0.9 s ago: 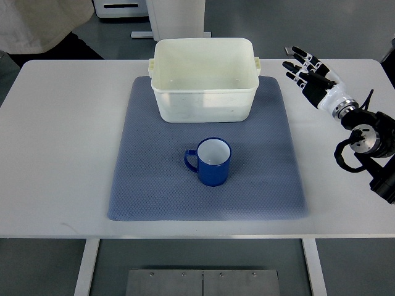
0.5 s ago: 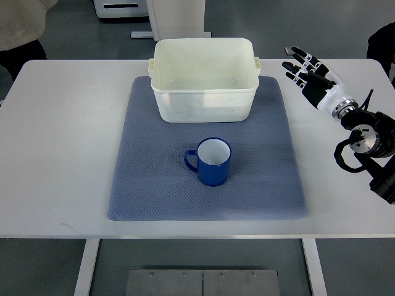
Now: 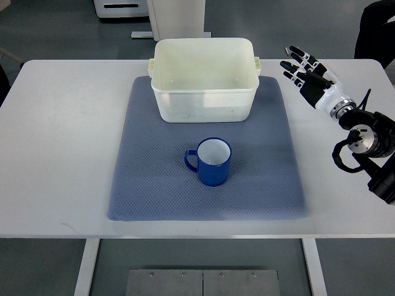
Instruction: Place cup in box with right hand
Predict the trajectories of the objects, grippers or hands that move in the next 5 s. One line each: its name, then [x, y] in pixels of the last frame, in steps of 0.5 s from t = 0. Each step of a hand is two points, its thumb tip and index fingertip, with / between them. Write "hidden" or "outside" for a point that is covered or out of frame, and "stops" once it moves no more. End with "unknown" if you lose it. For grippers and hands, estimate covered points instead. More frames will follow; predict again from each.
right robot hand: [281, 63]/[291, 47] [278, 63]/[287, 47] [280, 61]/[289, 45] [267, 54]/[275, 32] [218, 75]/[214, 34] [207, 130]/[189, 79] [207, 152]/[186, 102] [207, 163]/[189, 115] [210, 171]/[194, 125] [213, 177]/[198, 132] [210, 174]/[202, 136]

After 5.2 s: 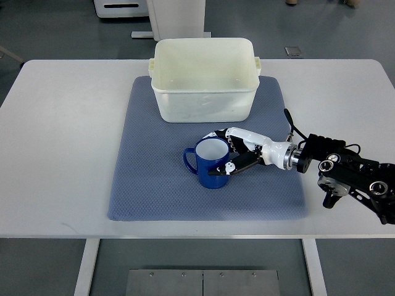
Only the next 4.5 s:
blue enamel mug: [209, 162] [217, 135] [224, 72] [224, 42] [222, 43] [218, 49] [216, 56] [214, 66] [213, 76] [212, 80]
right robot hand: [209, 173]/[203, 138] [218, 146]/[209, 110] [220, 80]/[221, 43] [215, 45]/[224, 14] [212, 45]/[227, 18] [207, 50]/[223, 23] [206, 57]/[222, 31] [223, 43]/[237, 18] [240, 29]/[252, 5] [268, 21]/[280, 0]

